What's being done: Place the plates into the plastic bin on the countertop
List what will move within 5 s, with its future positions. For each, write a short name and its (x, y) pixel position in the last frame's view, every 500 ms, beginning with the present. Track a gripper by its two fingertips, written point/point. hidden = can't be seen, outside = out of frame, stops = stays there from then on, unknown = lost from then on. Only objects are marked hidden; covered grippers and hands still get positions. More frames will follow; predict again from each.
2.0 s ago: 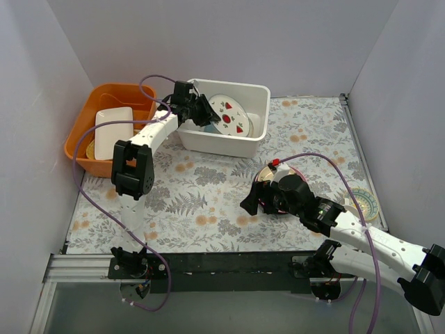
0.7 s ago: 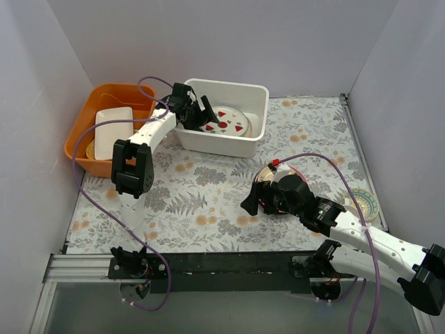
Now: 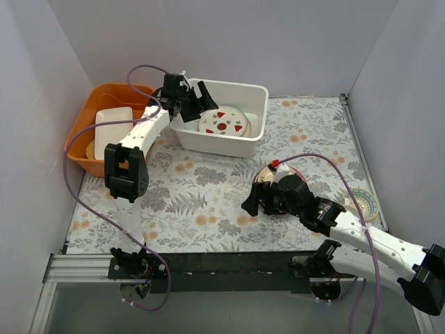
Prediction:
robot's left gripper: (201, 117)/(218, 108) (205, 108)/(223, 99) (216, 128)/(233, 122) (222, 163)/(240, 158) (235, 182)/(255, 181) (239, 189)/(262, 190) (239, 191)/(263, 194) (239, 194)/(263, 197) stops
robot's right gripper: (242, 205)/(261, 201) (244, 207)/(263, 203) (249, 204)/(269, 201) (269, 192)/(288, 196) (275, 195)/(294, 200) (281, 199)/(299, 206) (280, 197)/(297, 204) (281, 192)/(298, 199) (280, 191)/(295, 198) (280, 192)/(289, 198) (283, 193)/(285, 196)

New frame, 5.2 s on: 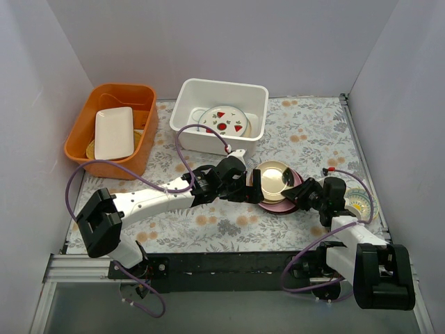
small cream plate: (274, 180) (274, 180) (275, 180) (274, 180) (273, 180) (273, 180) (273, 180) (275, 180) (275, 181) (275, 181) (277, 189)
robot's left gripper: (239, 195)/(263, 197) (236, 193)/(261, 195) (232, 191)/(257, 192) (232, 197)/(255, 196) (242, 209)/(257, 204) (247, 210)/(262, 205) (250, 207)/(262, 202) (256, 201)/(257, 200) (252, 199)/(253, 199) (249, 197)/(250, 196) (249, 194)/(251, 194)

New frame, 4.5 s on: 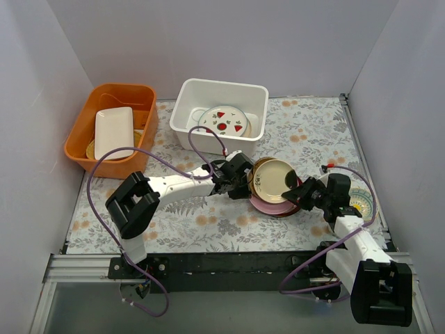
pink plate: (274, 188) (274, 187) (271, 184) (268, 180) (268, 176) (266, 173) (264, 167) (265, 163) (264, 164) stops
small cream plate: (275, 181) (277, 190) (277, 195) (277, 196) (277, 196) (277, 198) (277, 197) stops
small mustard-brown plate: (270, 179) (273, 188) (273, 193) stops
glossy black plate: hidden hidden (271, 189) (268, 184) (267, 180) (265, 177) (264, 169) (266, 165) (266, 167) stops
robot's left gripper: (249, 197)/(250, 196) (249, 194)/(251, 194) (245, 192)/(247, 192) (246, 179)/(247, 179) (245, 176)/(247, 176) (240, 170)/(242, 171) (238, 160)/(240, 161) (242, 155)/(243, 156) (236, 147)/(238, 148) (233, 150)/(234, 150) (236, 157)/(238, 158)
robot's right gripper: (283, 194)/(284, 195) (283, 197)/(287, 202) (285, 195)/(290, 200) (285, 193)/(290, 198) (285, 193)/(290, 199) (285, 195)/(290, 200) (285, 197)/(290, 203) (285, 197)/(290, 203) (285, 197)/(290, 202) (283, 195)/(290, 202) (289, 183)/(298, 191)

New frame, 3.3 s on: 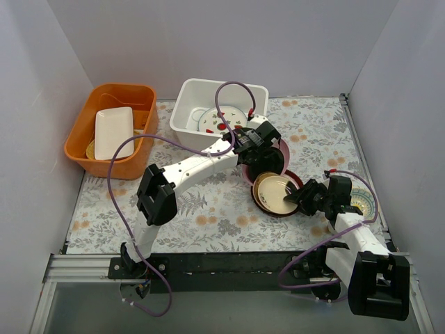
pink plate: (266, 162) (264, 163) (263, 164) (262, 166) (261, 167) (260, 168) (259, 169) (257, 170) (256, 172) stops
glossy black plate: (266, 165) (266, 166) (266, 168) (267, 169) (267, 170) (267, 171) (268, 173) (268, 174) (269, 175) stops
robot's left gripper: (241, 156)/(243, 157) (239, 151)/(241, 152) (233, 147)/(235, 148) (235, 153)/(237, 154) (239, 161)/(241, 161) (244, 165)/(245, 166) (248, 169)/(250, 169) (245, 170)/(247, 171) (246, 171)/(248, 172) (252, 174)/(254, 175) (247, 172)/(249, 172)
robot's right gripper: (285, 197)/(290, 203) (285, 197)/(290, 203) (284, 196)/(290, 202) (283, 193)/(293, 202) (292, 171)/(301, 176) (287, 174)/(295, 178) (287, 175)/(294, 179) (288, 174)/(296, 177) (288, 176)/(295, 179) (287, 179)/(294, 182) (288, 181)/(288, 181)

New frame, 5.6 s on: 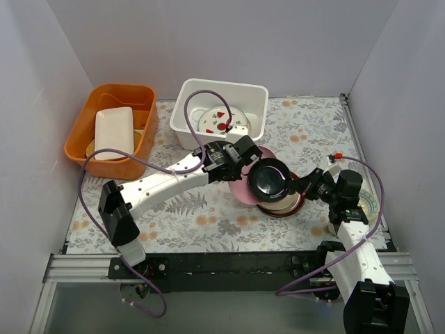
pink plate: (252, 175) (248, 162) (243, 149) (239, 136) (234, 122) (230, 109) (228, 105) (228, 114) (228, 122) (224, 121) (221, 120)
glossy black plate: (270, 180) (270, 182) (271, 185) (272, 187) (272, 190) (273, 193) (274, 194) (275, 195) (276, 195) (278, 195) (280, 195)
robot's left gripper: (227, 170)/(229, 170) (193, 175)/(195, 176) (184, 168)/(186, 168) (205, 143)/(207, 142) (205, 121)/(207, 120) (201, 110)/(203, 110) (202, 111)/(203, 111) (204, 119)/(205, 119) (202, 122)/(207, 121) (193, 121)/(214, 118) (195, 104)/(219, 97)
robot's right gripper: (289, 182)/(289, 182) (290, 182)/(290, 182) (289, 193)/(289, 193) (290, 196)/(290, 196) (290, 197)/(290, 197) (288, 196)/(291, 197) (286, 193)/(294, 197) (285, 192)/(295, 197) (285, 192)/(295, 197) (286, 190)/(297, 195) (287, 189)/(299, 195)

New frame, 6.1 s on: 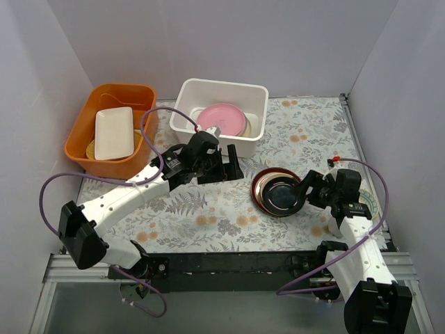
glossy black plate: (283, 196) (282, 196) (281, 196) (281, 196) (281, 196) (279, 191) (277, 190) stops
red-rimmed beige plate: (277, 192) (277, 192) (277, 192) (277, 192) (277, 192) (278, 192) (278, 192) (273, 193) (260, 193) (248, 194) (233, 191)
robot's left gripper: (218, 178)/(242, 174) (227, 185)/(251, 182) (228, 194)/(252, 192) (233, 199)/(254, 196) (246, 194)/(255, 192) (252, 193)/(254, 192) (252, 192)/(253, 192) (245, 193)/(247, 192) (235, 192)/(236, 191) (223, 194)/(225, 194) (204, 193)/(206, 192)
robot's right gripper: (291, 190)/(304, 196) (290, 194)/(302, 200) (289, 197)/(299, 202) (289, 197)/(297, 201) (289, 197)/(297, 201) (290, 198)/(296, 201) (291, 200)/(294, 202) (290, 200)/(294, 202) (291, 198)/(294, 200) stops

